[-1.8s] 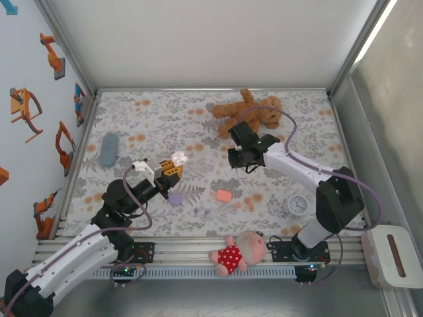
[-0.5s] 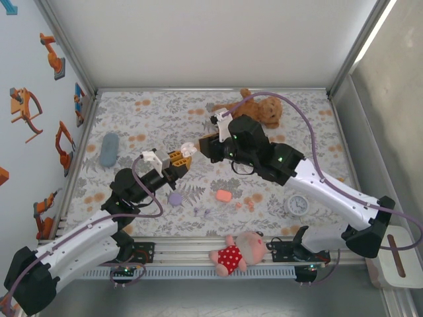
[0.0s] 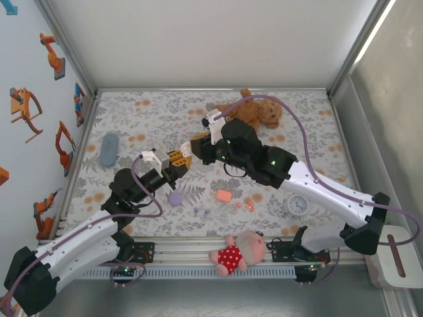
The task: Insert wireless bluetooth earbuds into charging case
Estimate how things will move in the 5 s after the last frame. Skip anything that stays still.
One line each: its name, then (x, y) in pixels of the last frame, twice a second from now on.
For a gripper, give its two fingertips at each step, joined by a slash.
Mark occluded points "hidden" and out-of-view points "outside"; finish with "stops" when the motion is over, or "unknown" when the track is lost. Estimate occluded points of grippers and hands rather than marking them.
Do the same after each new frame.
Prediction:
robot's right gripper: (190, 141)/(194, 139) (188, 142)/(192, 140) (189, 144)/(193, 142) (188, 144)/(192, 142) (187, 146)/(191, 143) (186, 147)/(191, 144) (186, 147)/(197, 141) (200, 134)/(219, 125) (189, 148)/(201, 141) (182, 155)/(192, 149) (181, 153)/(190, 147)

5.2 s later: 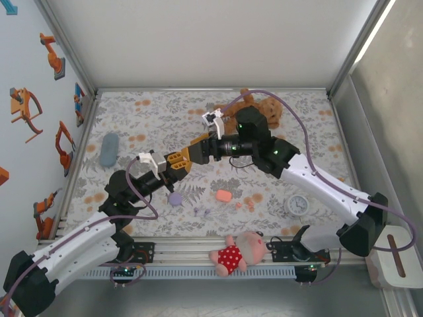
white round charging case: hidden hidden (190, 158) (188, 158) (181, 156) (180, 157) (185, 161) stops
robot's left gripper: (188, 155)/(190, 158) (188, 156)/(190, 159) (186, 160)/(189, 162) (184, 161)/(187, 162) (177, 157)/(180, 157) (179, 157)/(181, 155) (184, 165)/(186, 163) (181, 165)/(187, 162) (171, 148)/(178, 145) (139, 152)/(155, 150) (132, 169)/(150, 162)
robot's right gripper: (182, 152)/(190, 145) (185, 150)/(192, 141) (200, 144)/(213, 132) (207, 139)/(228, 129) (209, 139)/(230, 129) (214, 141)/(235, 131) (217, 143)/(239, 134) (222, 147)/(245, 137) (230, 151)/(254, 138) (220, 170)/(237, 155) (224, 188)/(238, 170)

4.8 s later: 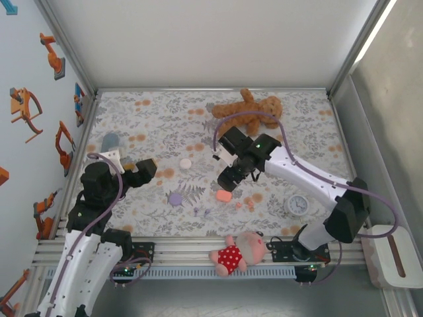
coral pink charging case: (224, 195) (224, 195) (224, 195) (224, 195) (224, 195) hidden (215, 186) (211, 175) (211, 172) stops
robot's left gripper: (132, 165)/(151, 159) (131, 170)/(149, 163) (131, 172)/(149, 165) (131, 173)/(149, 165) (131, 173)/(150, 165) (132, 172)/(150, 165) (135, 173)/(153, 166) (159, 169)/(170, 167) (184, 169)/(192, 170) (201, 170)/(208, 172) (207, 169)/(212, 170)
robot's right gripper: (224, 183)/(238, 166) (223, 197)/(234, 177) (224, 205)/(231, 186) (225, 205)/(230, 190) (225, 205)/(229, 193) (224, 203)/(227, 194) (218, 194)/(221, 184) (214, 178)/(216, 168) (212, 178)/(215, 167) stops

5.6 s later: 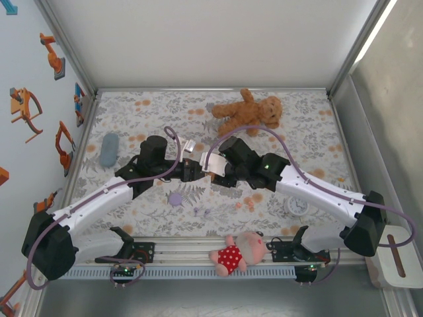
coral pink charging case: (210, 172) (203, 164) (186, 158) (187, 157) (187, 156) (187, 156) (187, 156) (186, 158) (181, 164) (174, 169) (172, 170)
robot's left gripper: (209, 169)/(211, 170) (201, 164)/(203, 165) (181, 158)/(183, 161) (185, 157)/(187, 161) (184, 158)/(186, 163) (184, 156)/(186, 161) (185, 159)/(187, 164) (185, 161)/(187, 166) (178, 168)/(180, 172) (171, 172)/(174, 177) (169, 173)/(171, 178)
robot's right gripper: (212, 176)/(215, 165) (213, 176)/(223, 151) (211, 165)/(221, 144) (198, 166)/(204, 144) (194, 160)/(199, 141) (193, 157)/(198, 139) (193, 152)/(199, 133) (198, 147)/(207, 130) (217, 146)/(238, 134) (227, 167)/(247, 160) (227, 184)/(246, 178)

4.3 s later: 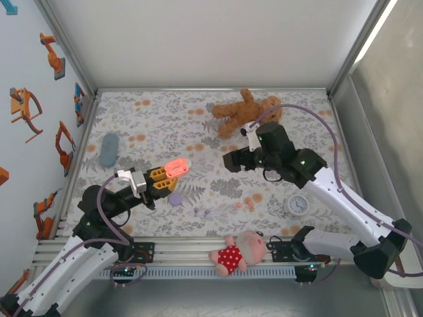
robot's right gripper: (225, 157)/(245, 150) (227, 178)/(246, 172) (228, 190)/(244, 184) (231, 198)/(242, 194) (232, 202)/(240, 199) (232, 206)/(240, 203) stops

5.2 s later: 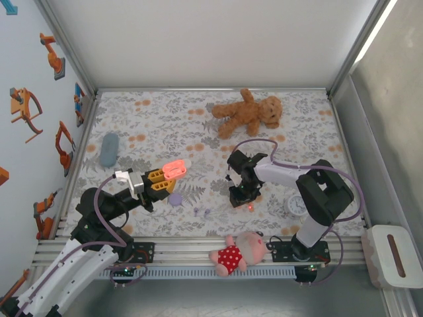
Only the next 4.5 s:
coral pink charging case: (174, 170) (174, 170) (178, 169) (185, 165) (191, 162) stops
robot's left gripper: (171, 173)/(173, 177) (171, 172)/(173, 177) (175, 172)/(177, 176) (182, 168)/(184, 172) (188, 165)/(190, 168) (192, 165)/(194, 169) stops
robot's right gripper: (234, 206)/(239, 205) (236, 206)/(239, 205) (233, 183)/(236, 181) (230, 158)/(233, 156) (214, 153)/(216, 150) (201, 156)/(203, 152) (194, 158)/(196, 154) (191, 161)/(193, 157) (190, 163)/(192, 159) (189, 166)/(191, 160)

